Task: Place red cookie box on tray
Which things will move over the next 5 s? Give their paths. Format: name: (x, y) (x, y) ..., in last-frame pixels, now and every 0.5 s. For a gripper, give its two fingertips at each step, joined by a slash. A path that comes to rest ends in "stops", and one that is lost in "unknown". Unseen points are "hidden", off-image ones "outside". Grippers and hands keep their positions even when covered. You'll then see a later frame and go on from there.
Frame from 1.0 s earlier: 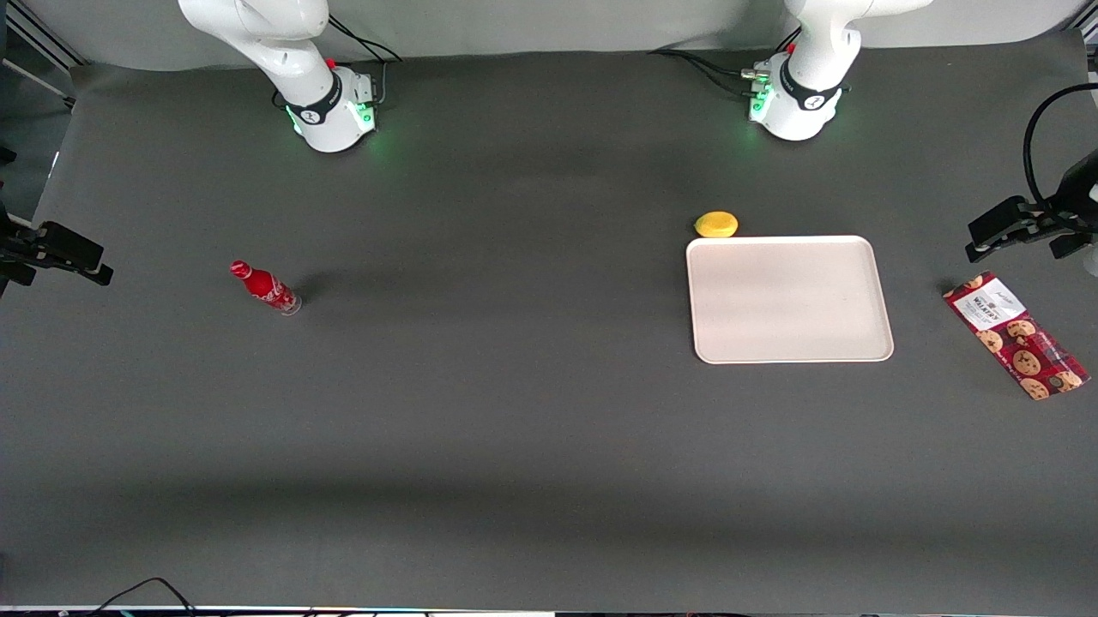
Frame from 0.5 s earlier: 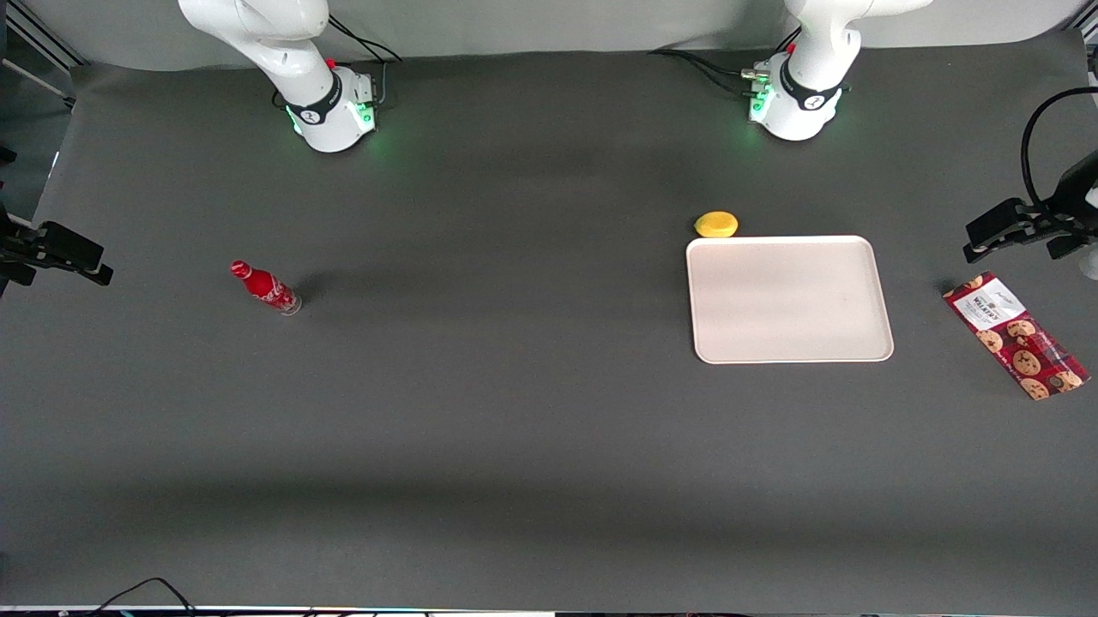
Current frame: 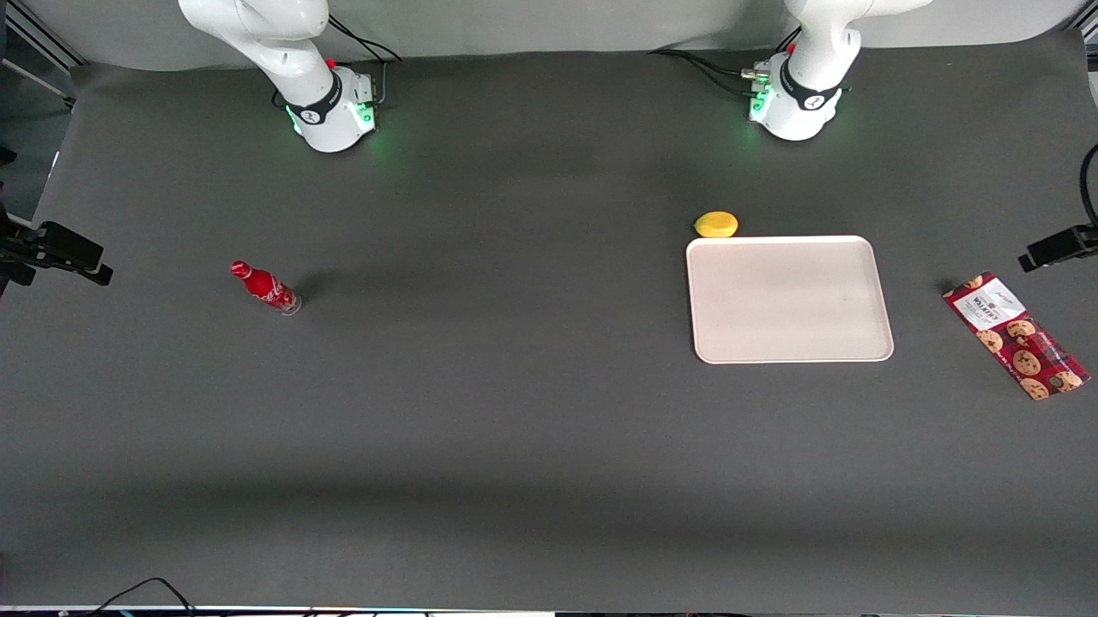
red cookie box: (1016, 336) (1016, 336) (1016, 336) (1016, 336) (1015, 336) (1014, 336) (1022, 336) (1060, 330) (1058, 313) (987, 307) (936, 297)
gripper: (1029, 263)/(1095, 247) (1062, 280)/outside (1048, 310)/(1092, 288) (1021, 327)/(1061, 307) (996, 339)/(1032, 319) (995, 337)/(1017, 329) (1005, 333)/(1009, 332) (1068, 329)/(1073, 329) (1063, 310)/(1069, 310) (977, 308)/(982, 308) (915, 285)/(919, 285)

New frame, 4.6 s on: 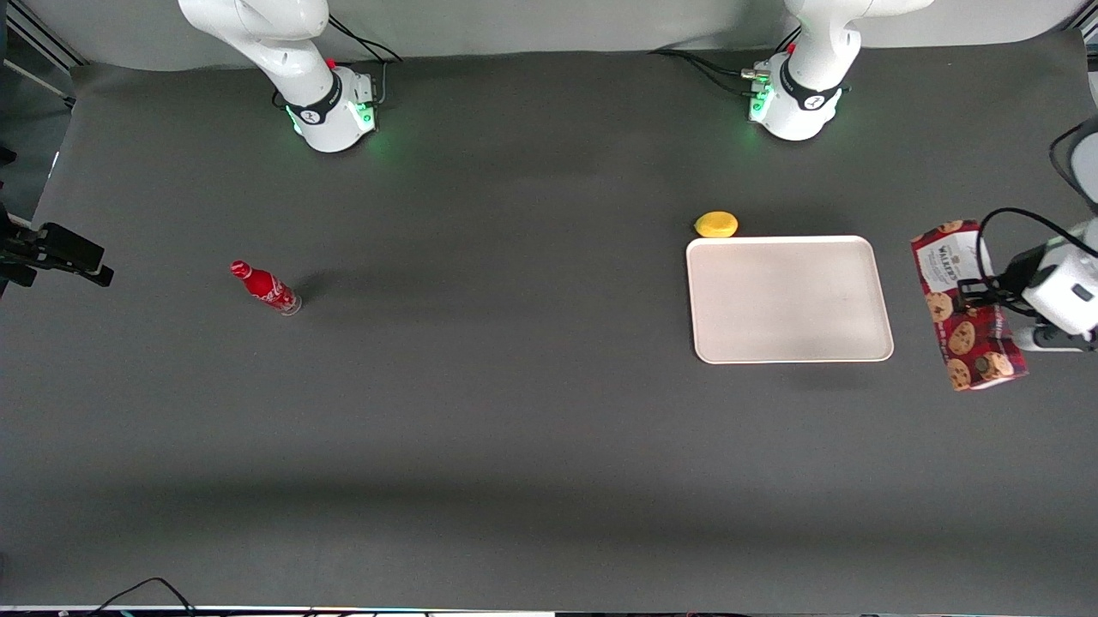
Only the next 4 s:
red cookie box: (968, 305) (924, 294) (880, 283) (863, 285) stops
gripper: (956, 302)/(961, 302) (899, 283)/(903, 283) (870, 280)/(874, 280) (858, 284)/(861, 284) (855, 285)/(864, 284) (840, 282)/(882, 281) (857, 283)/(902, 281) (917, 277)/(972, 277) (966, 255)/(1038, 260)

